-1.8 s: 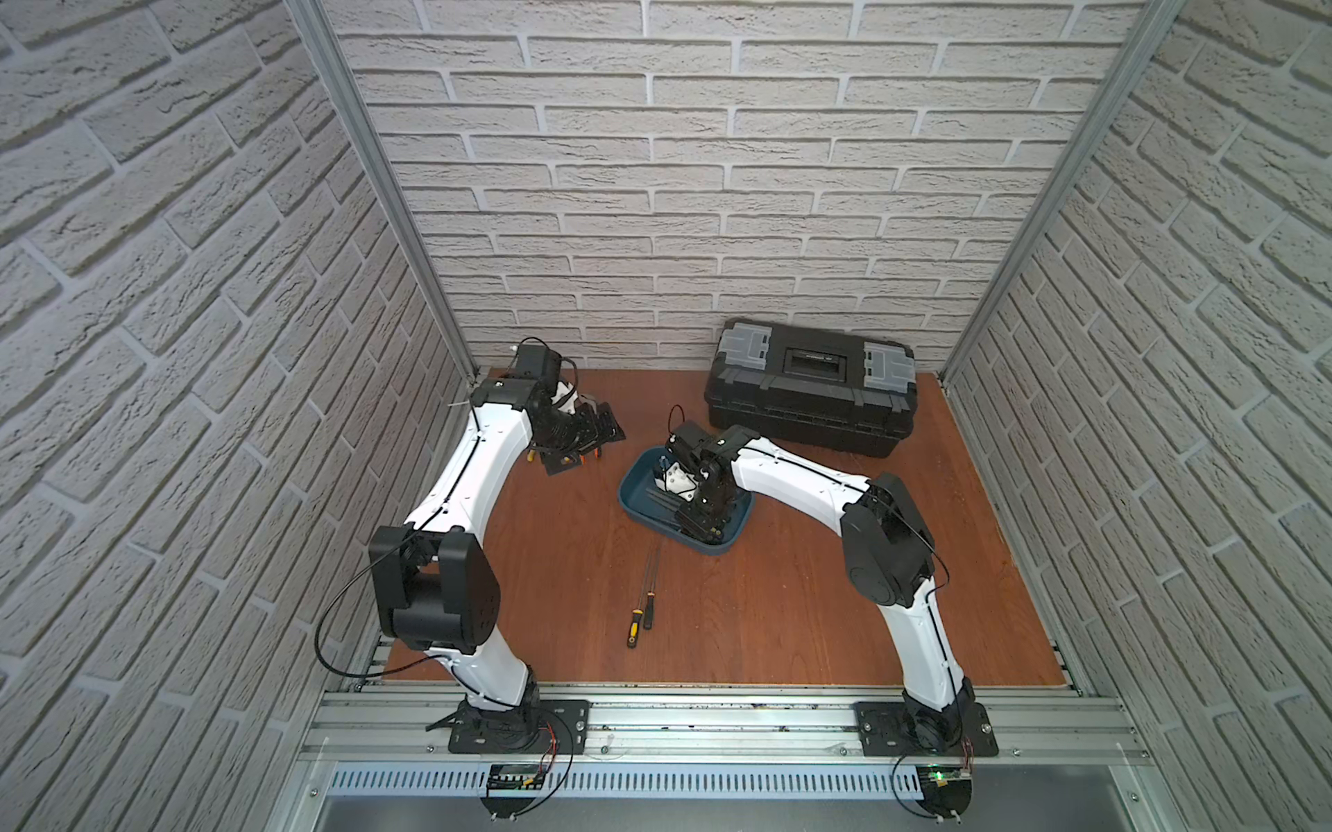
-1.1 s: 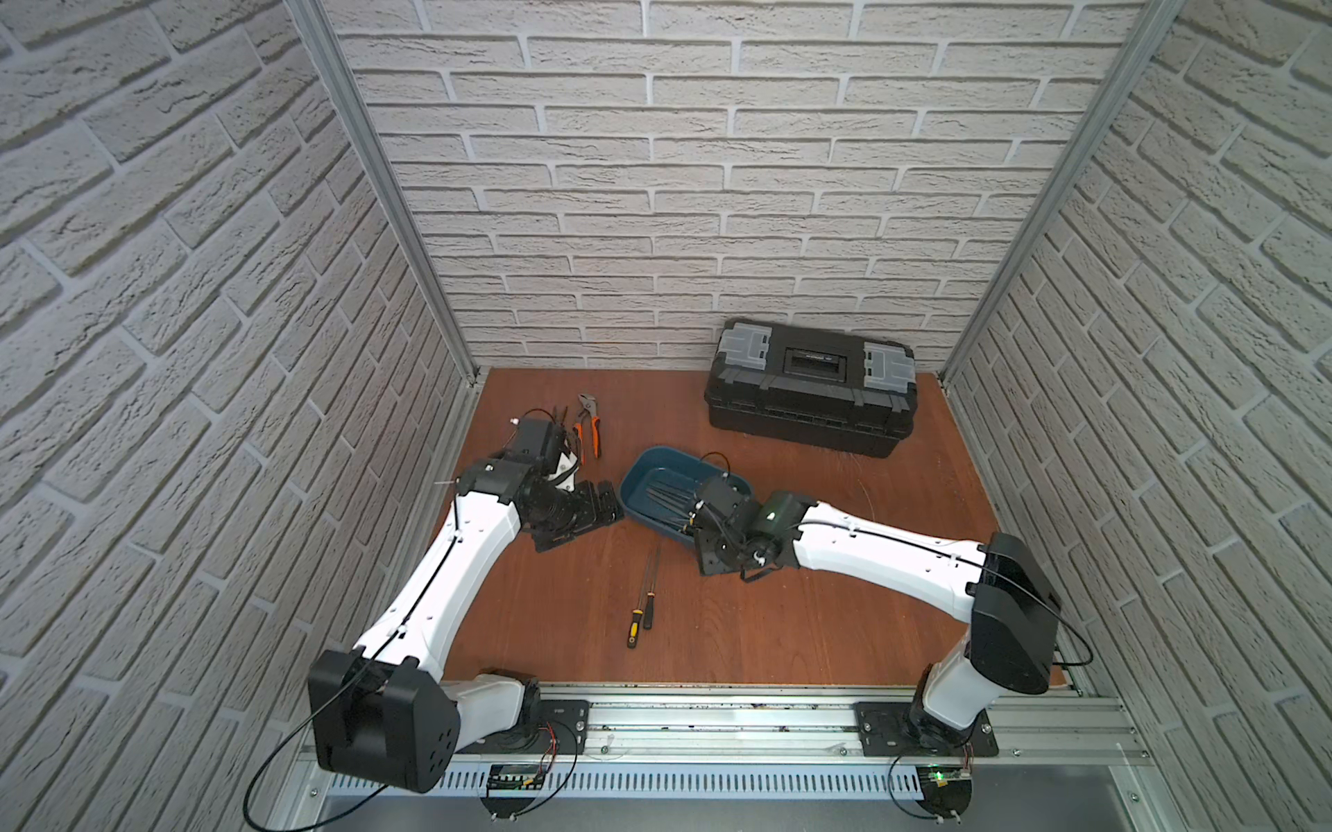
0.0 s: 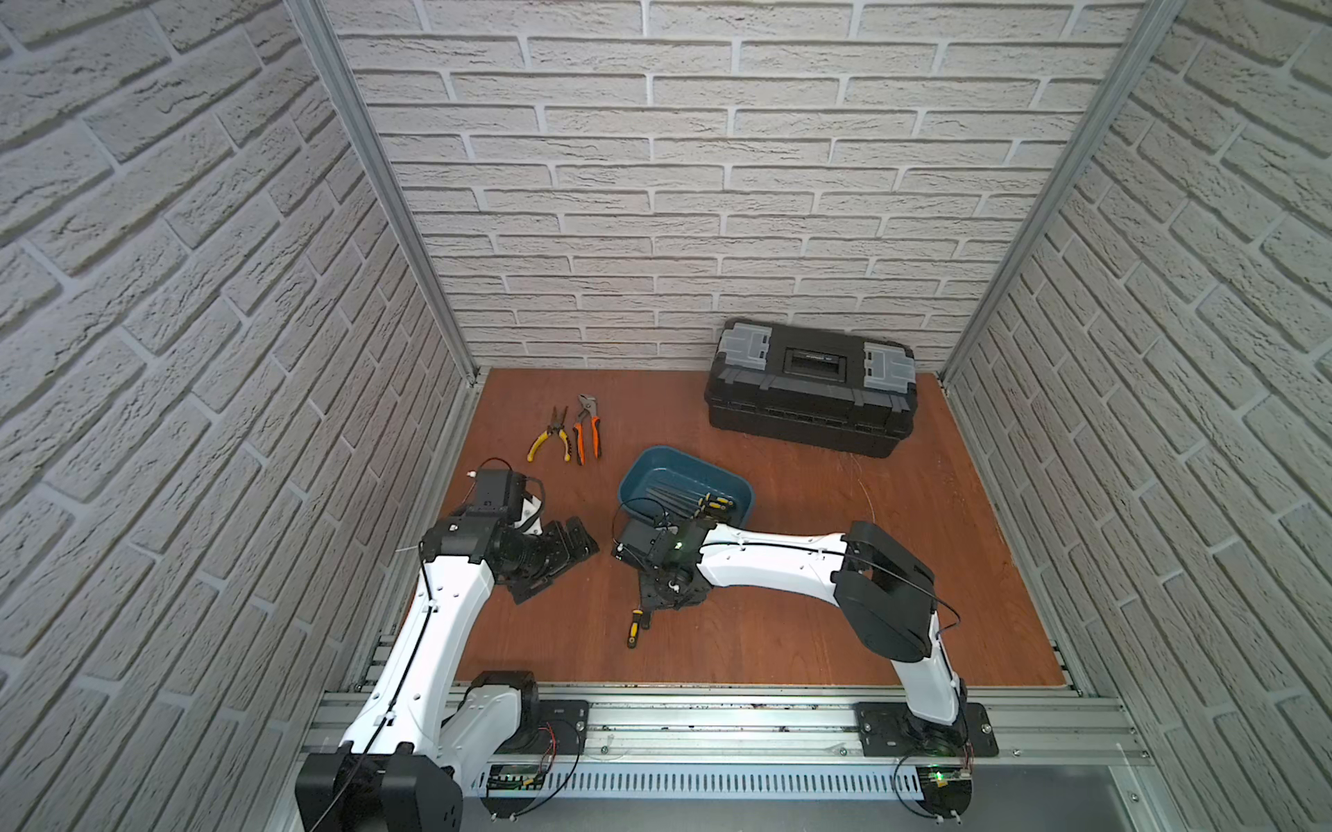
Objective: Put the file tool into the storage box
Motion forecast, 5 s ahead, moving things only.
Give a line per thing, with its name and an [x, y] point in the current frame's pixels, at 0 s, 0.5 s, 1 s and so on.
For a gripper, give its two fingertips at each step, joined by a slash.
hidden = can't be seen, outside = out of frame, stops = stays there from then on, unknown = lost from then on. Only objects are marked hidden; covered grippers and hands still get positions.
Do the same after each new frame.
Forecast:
flat file with dark handle: [651, 589] [651, 589] [658, 591] [668, 595] hidden [689, 505] [689, 509] [687, 513] hidden [687, 512] [687, 512]
robot's left gripper: [552, 579]/[597, 549] [553, 579]/[598, 548] [553, 579]/[598, 549] [551, 575]/[597, 545] [543, 537]/[591, 510] [560, 465]/[603, 437] [581, 454]/[624, 429] [597, 457]/[641, 435] [585, 490]/[630, 468] [540, 541]/[587, 512] [531, 550]/[576, 518]
robot's right gripper: [650, 598]/[675, 595] [649, 598]/[674, 594] [651, 603]/[675, 598] [674, 609]/[685, 606] [692, 616]/[698, 612] [682, 532]/[687, 528] [680, 517]/[685, 514] [679, 533]/[695, 518] [693, 521]/[720, 516] [654, 619]/[681, 613] [630, 622]/[657, 613]

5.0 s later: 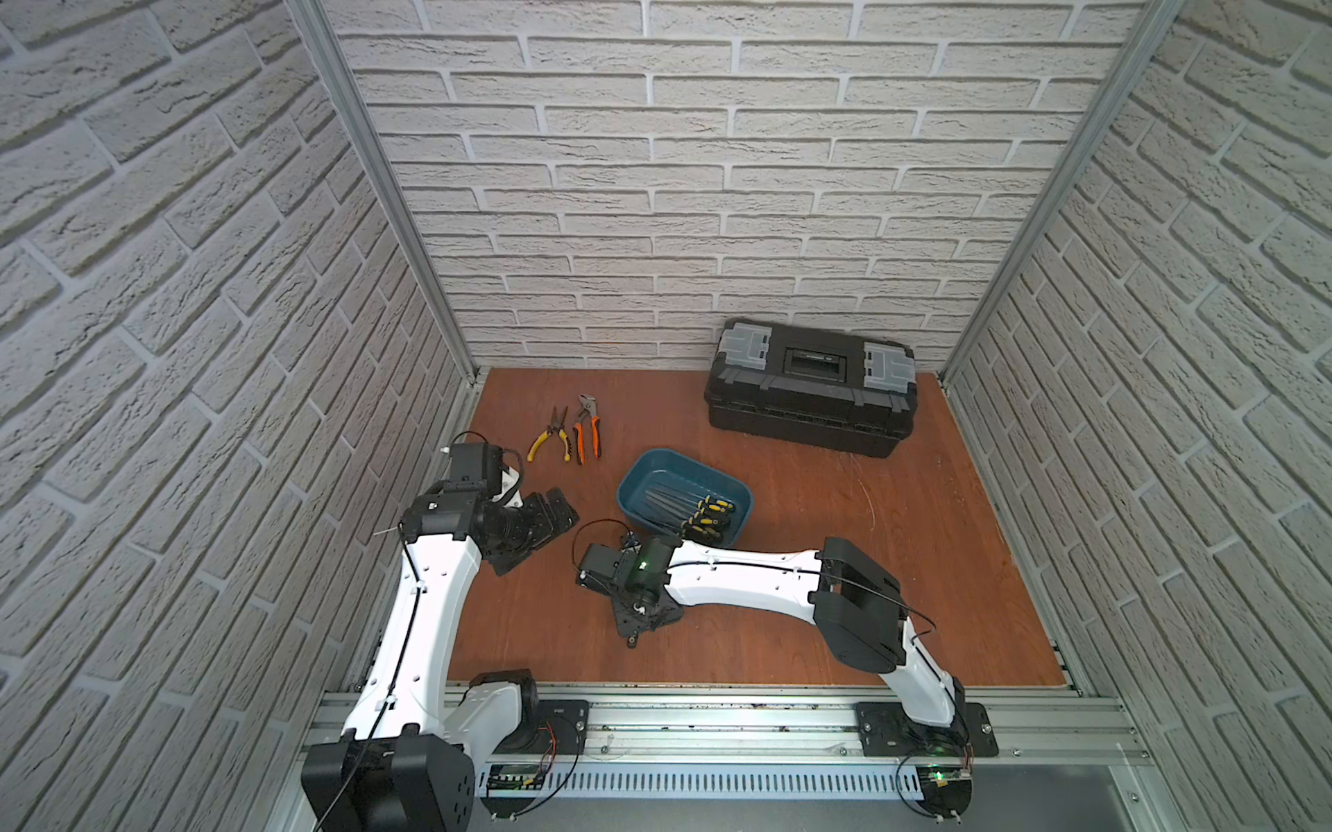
thin file with yellow-black handle: [637, 612] [643, 612] hidden hidden [695, 499] stops
robot's left gripper: [531, 550]/[576, 518] [538, 550]/[584, 519] [546, 539]/[593, 512] [555, 485]/[600, 457] [579, 459]/[622, 433] [590, 446]/[632, 421] [594, 445]/[635, 420] [602, 447]/[644, 425] [577, 435]/[625, 422] [512, 470]/[564, 467] [484, 497]/[535, 491]
robot's right gripper: [630, 622]/[657, 613] [641, 629]/[662, 621] [655, 627]/[662, 624] [677, 557]/[683, 552] [686, 507]/[691, 503] [704, 490]/[708, 485] [715, 491]/[718, 485] [712, 505]/[727, 481] [729, 455]/[775, 433] [848, 478]/[901, 482] [833, 462]/[882, 461]

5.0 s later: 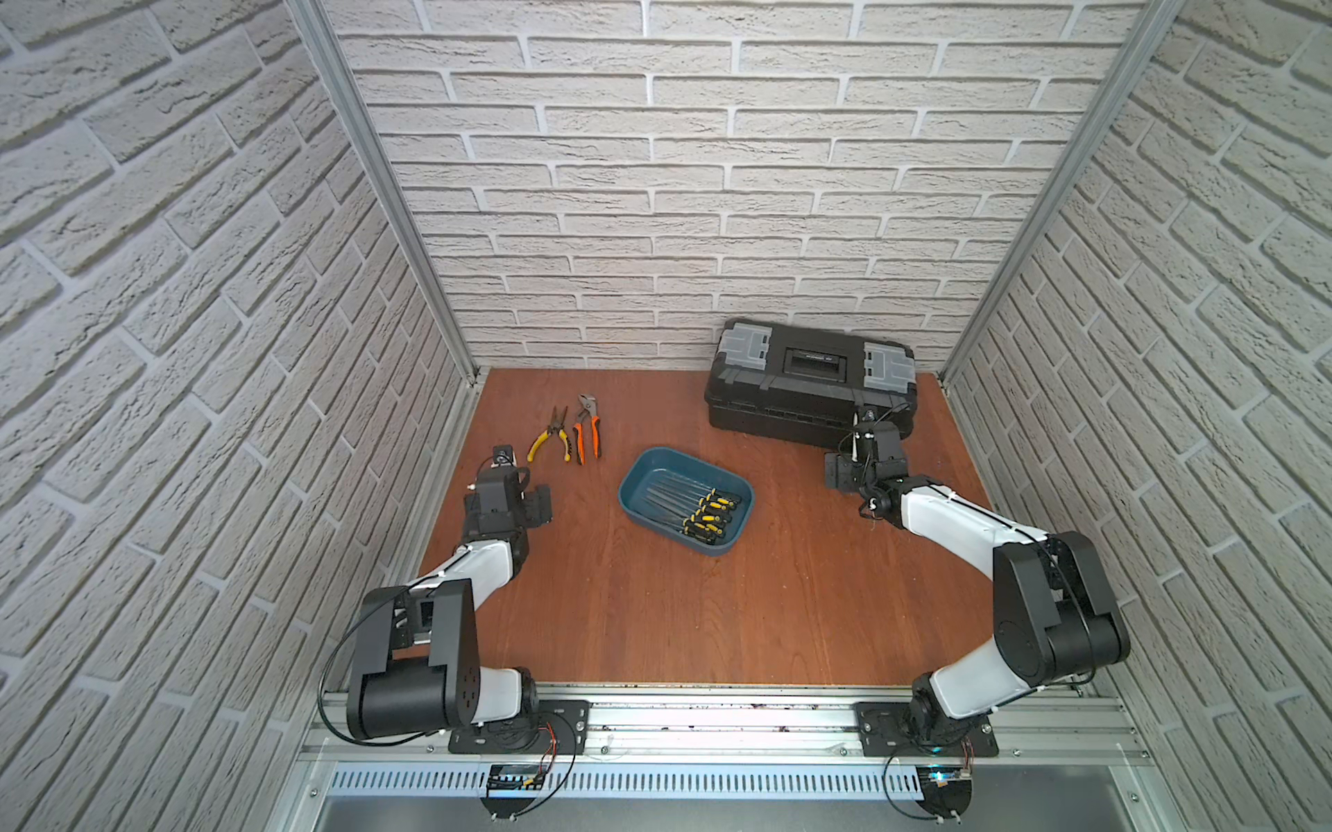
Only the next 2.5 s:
robot's right gripper: [833, 462]/[882, 461] [839, 475]/[888, 472] [848, 480]/[898, 480] stops

